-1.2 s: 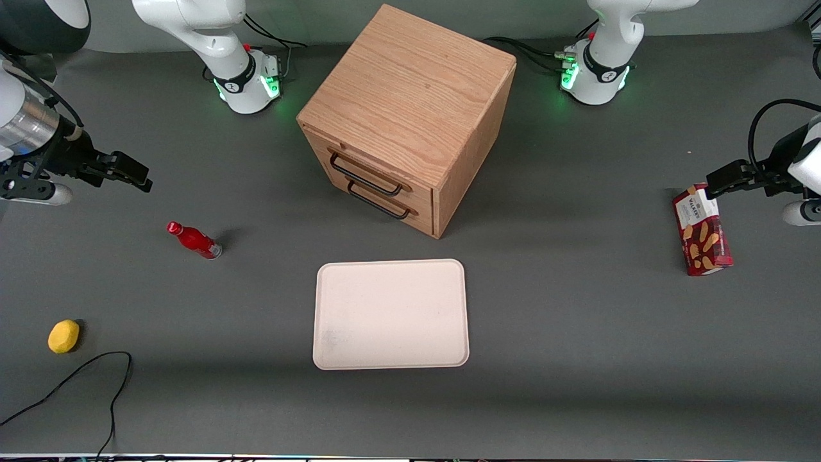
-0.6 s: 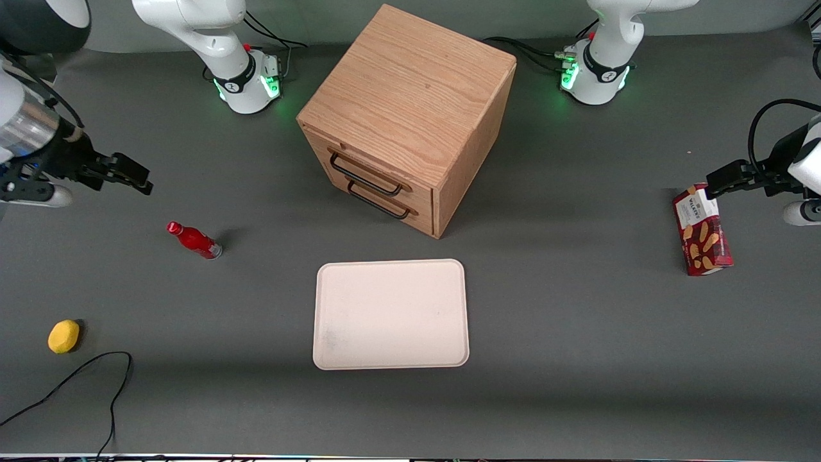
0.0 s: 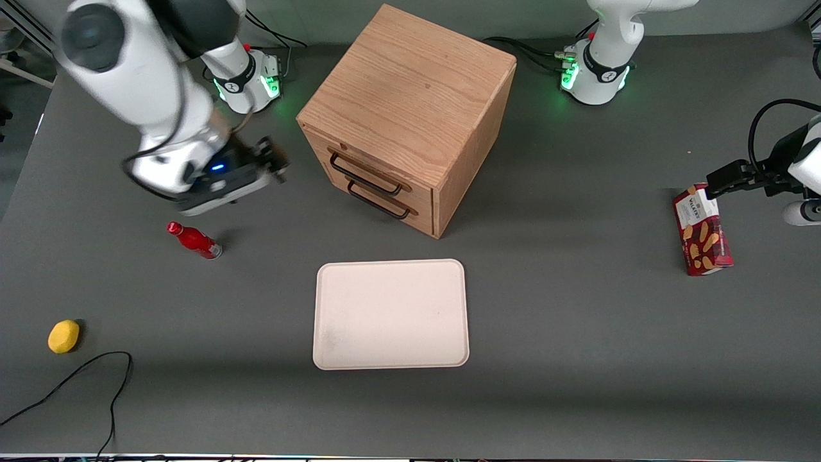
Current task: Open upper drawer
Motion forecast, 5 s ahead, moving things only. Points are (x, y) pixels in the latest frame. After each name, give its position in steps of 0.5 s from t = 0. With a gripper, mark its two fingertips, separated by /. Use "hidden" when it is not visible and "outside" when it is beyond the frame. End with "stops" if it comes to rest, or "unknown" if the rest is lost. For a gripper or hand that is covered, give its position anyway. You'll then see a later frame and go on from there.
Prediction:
upper wooden drawer with black handle: (400, 126) (400, 126) (400, 126) (400, 126) (400, 126) (397, 131) (380, 156) (358, 190) (345, 210) stops
gripper: (231, 200)/(276, 182) (297, 195)/(324, 157) (326, 192)/(348, 155) (341, 201)/(361, 166) (346, 207)/(366, 173) (346, 217)/(367, 183) (319, 248)/(343, 216) (289, 286)/(316, 255) (273, 306)/(303, 275) (240, 308)/(275, 276) (115, 242)/(158, 229)

